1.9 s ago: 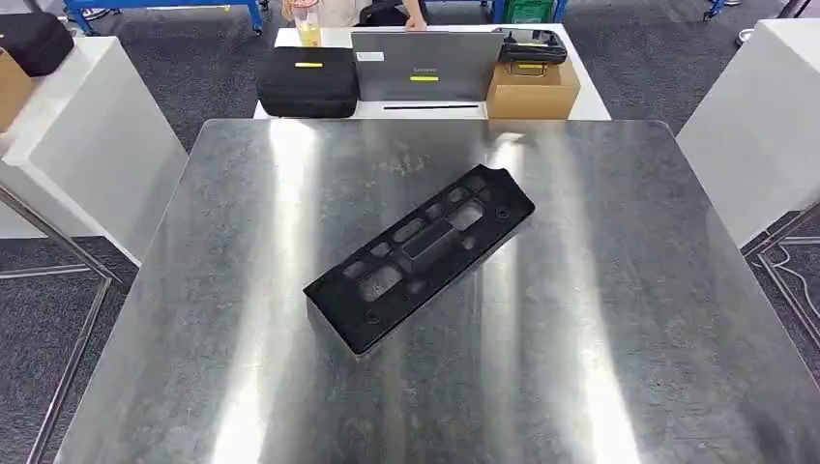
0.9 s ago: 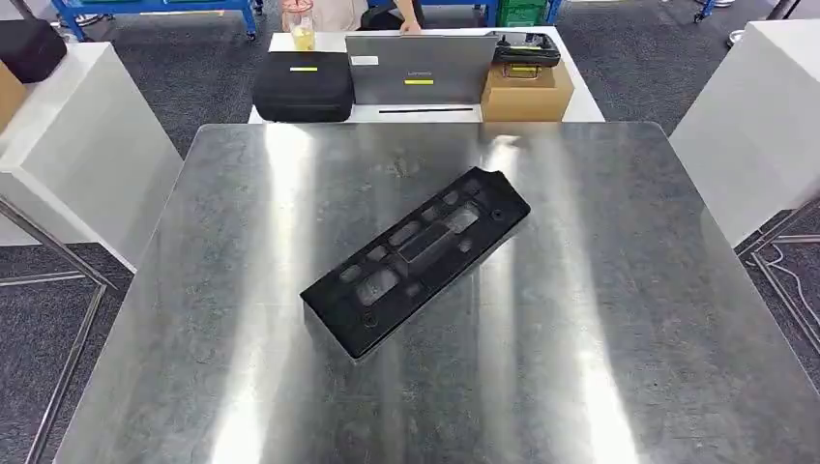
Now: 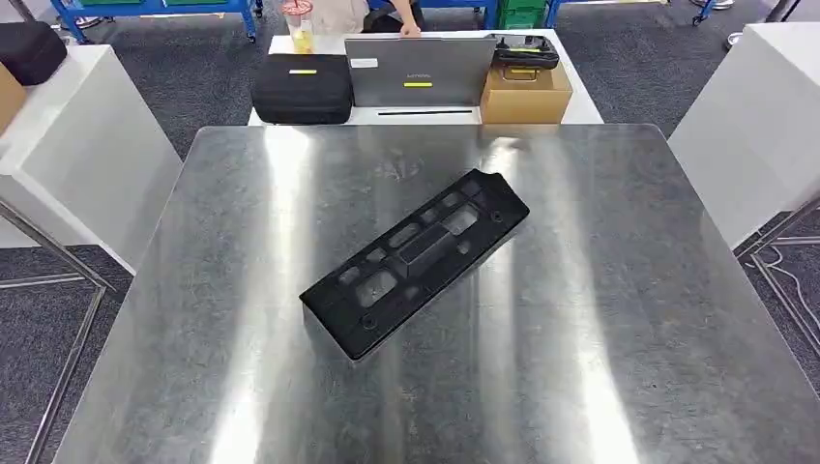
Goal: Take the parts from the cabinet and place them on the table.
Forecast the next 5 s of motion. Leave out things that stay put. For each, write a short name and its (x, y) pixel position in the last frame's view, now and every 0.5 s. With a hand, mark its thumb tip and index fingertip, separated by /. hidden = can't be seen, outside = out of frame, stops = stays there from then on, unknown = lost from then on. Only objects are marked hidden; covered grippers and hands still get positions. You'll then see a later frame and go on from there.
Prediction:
black license plate holder: (414, 261) (423, 265) (407, 254) (433, 230) (430, 201) (399, 167) (364, 132) (111, 76) (13, 109) hidden hidden
left hand of person in black trousers: outside (290, 31)/(286, 36) (224, 28)/(222, 37) (217, 14)/(215, 22) (188, 40)/(188, 52) (172, 53)/(173, 65) (161, 59)/(163, 72) (83, 83)/(86, 98) (32, 96)/(29, 111) outside outside
right hand of person in black trousers: (400, 35)/(409, 38) (393, 35)/(405, 40) (313, 19)/(315, 26) (239, 12)/(245, 17) (290, 100)/(306, 110) (310, 122)/(317, 131) (315, 122)/(306, 128) (138, 18)/(120, 17) outside outside outside

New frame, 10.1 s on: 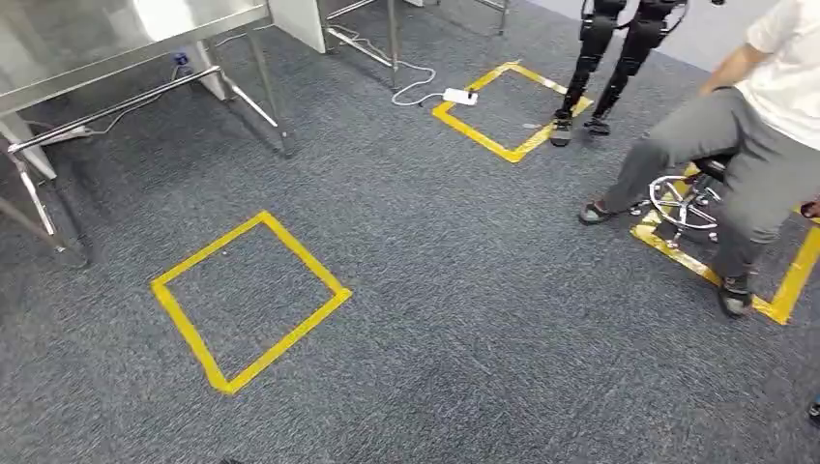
right hand of person in grey trousers: (803, 209)/(807, 217) (712, 161)/(715, 169) (620, 119)/(622, 127) (528, 100)/(531, 109) (454, 87)/(457, 94) (378, 88)/(382, 94) (301, 92)/(306, 99) (233, 102)/(240, 109) (155, 119)/(163, 128) outside outside

